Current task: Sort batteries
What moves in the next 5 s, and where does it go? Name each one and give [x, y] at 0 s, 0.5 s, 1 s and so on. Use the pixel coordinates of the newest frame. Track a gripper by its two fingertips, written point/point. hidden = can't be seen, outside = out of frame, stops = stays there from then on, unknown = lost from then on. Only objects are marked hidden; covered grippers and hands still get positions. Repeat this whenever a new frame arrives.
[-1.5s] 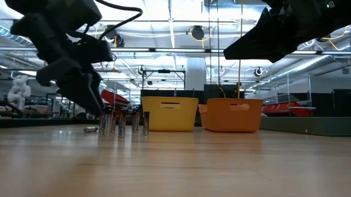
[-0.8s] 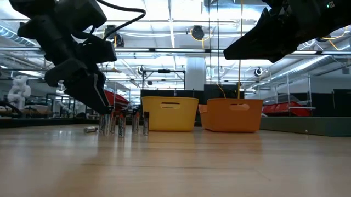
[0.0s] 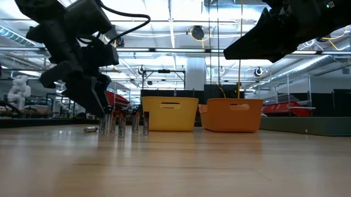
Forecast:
silver and black battery: [102, 122] [102, 122] [102, 122] [101, 121] [80, 121] [140, 70] [169, 55] hidden hidden hidden hidden
robot's left gripper: [108, 115]/[101, 117] [108, 117]/[100, 118] [107, 117]/[101, 118] [101, 119]/[99, 119] [85, 115]/[82, 113] [126, 45]/[122, 40] [166, 66]/[167, 64] [150, 68]/[146, 61] [115, 79]/[105, 77] [112, 106]/[102, 108] [111, 122]/[106, 125]

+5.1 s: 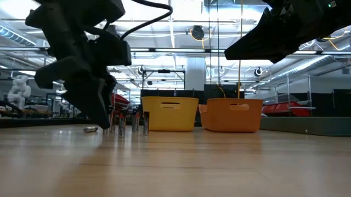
silver and black battery: [107, 121] [100, 100] [94, 83] hidden hidden hidden hidden hidden hidden hidden hidden
silver and black battery: [122, 124] [122, 124] [122, 124] [122, 124] [122, 124] [122, 124] [122, 124] [122, 124] [123, 122] [137, 109] [179, 78]
robot's left gripper: [113, 124]/[107, 127] [105, 133]/[103, 133] [112, 72]/[108, 69] [165, 74]/[166, 73] [163, 78]/[164, 74] [133, 80]/[124, 78] [136, 93]/[129, 93] [132, 110]/[124, 112] [132, 121]/[125, 125] [146, 102]/[145, 102] [184, 75]/[184, 75]
robot's right gripper: [225, 55]/[226, 57] [226, 56]/[226, 58] [225, 56]/[225, 58] [223, 62]/[224, 64] [217, 71]/[218, 73] [218, 70]/[219, 72] stops

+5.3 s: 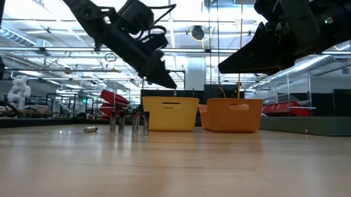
silver and black battery: [146, 123] [146, 123] [146, 123] [146, 123] [152, 118] [169, 105] [182, 95] hidden hidden hidden hidden
silver and black battery: [121, 123] [121, 123] [121, 123] [121, 123] [121, 123] [121, 123] [121, 123] [121, 123] [121, 123] [121, 124] [118, 129]
robot's left gripper: [173, 86]/[176, 86] [144, 84]/[133, 84] [160, 96]/[151, 99] [155, 117]/[145, 122] [153, 119]/[148, 121] [151, 120]/[149, 120] [185, 80]/[185, 81] [154, 90]/[153, 95] [154, 60]/[147, 67] [133, 99]/[124, 105] [128, 117]/[118, 125]

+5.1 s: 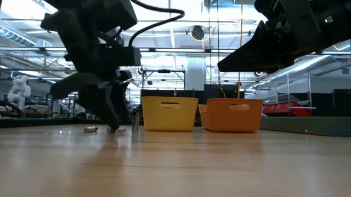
silver and black battery: [135, 121] [136, 121] [137, 121] [137, 121] [142, 114] [167, 84] hidden hidden hidden hidden hidden
silver and black battery: [118, 130] [120, 131] [121, 131] [122, 132] [121, 131] [123, 132] [123, 132] [123, 132] [123, 132] [129, 128] [215, 137]
silver and black battery: [111, 123] [105, 126] [99, 129] [95, 130] stops
robot's left gripper: [126, 119]/[116, 127] [122, 119]/[116, 125] [130, 117]/[130, 121] [140, 123]/[141, 128] [150, 112]/[150, 113] [172, 81]/[175, 81] [158, 69]/[157, 68] [135, 111]/[138, 115] [122, 133]/[122, 138] [126, 136]/[126, 136] [164, 83]/[164, 83]
robot's right gripper: [218, 67]/[219, 69] [218, 67]/[219, 69] [218, 67]/[219, 69] [218, 67]/[219, 69] [218, 67]/[219, 69] [219, 67]/[219, 69] [220, 72]/[221, 73] [215, 73]/[216, 74] [215, 72]/[216, 73] [215, 72]/[216, 73] [218, 82]/[219, 84]

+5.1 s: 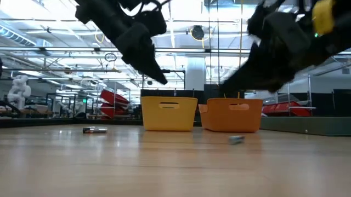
silver and black battery: [236, 140] [325, 147] hidden [350, 147] [340, 144] [327, 141] [291, 131] [206, 100] [176, 74] hidden hidden
robot's left gripper: [164, 83]/[164, 83] [162, 71]/[162, 70] [161, 70]/[161, 69] [159, 72]/[158, 72] [155, 76]/[154, 75] [149, 81]/[148, 81] [151, 78]/[150, 79] [159, 66]/[159, 67] [144, 64]/[143, 64] [118, 86]/[116, 84] [104, 114]/[101, 118]
robot's right gripper: [219, 87]/[220, 90] outside outside outside/[349, 114] outside outside [287, 134]/[287, 134] [180, 80]/[181, 80] [169, 71]/[171, 72] [161, 42]/[163, 45] [163, 41]/[163, 45]

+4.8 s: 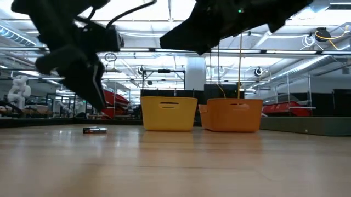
silver and black battery: [95, 130] [95, 130] [95, 130] [100, 131] [152, 91] [167, 80] hidden hidden hidden hidden hidden
silver and black battery: [91, 130] [91, 130] hidden [94, 130] [94, 130] [94, 130] [94, 130] [94, 130] [97, 129] [99, 129] [109, 121]
robot's left gripper: [106, 106]/[104, 108] [105, 120]/[102, 124] [97, 135]/[93, 138] [105, 134]/[104, 135] [155, 92]/[154, 92] [171, 78]/[173, 75] [140, 80]/[141, 75] [89, 115]/[94, 116] [90, 130]/[95, 132] [97, 128]/[99, 131] [100, 130]/[100, 130]
robot's right gripper: [162, 42]/[162, 46] [161, 36]/[161, 41] [169, 37]/[169, 42] [175, 45]/[177, 51] [193, 83]/[197, 85] [195, 86]/[199, 89] [198, 97]/[201, 95] [175, 86]/[176, 85] [168, 82]/[169, 82] [169, 79]/[170, 80] [180, 67]/[181, 71]

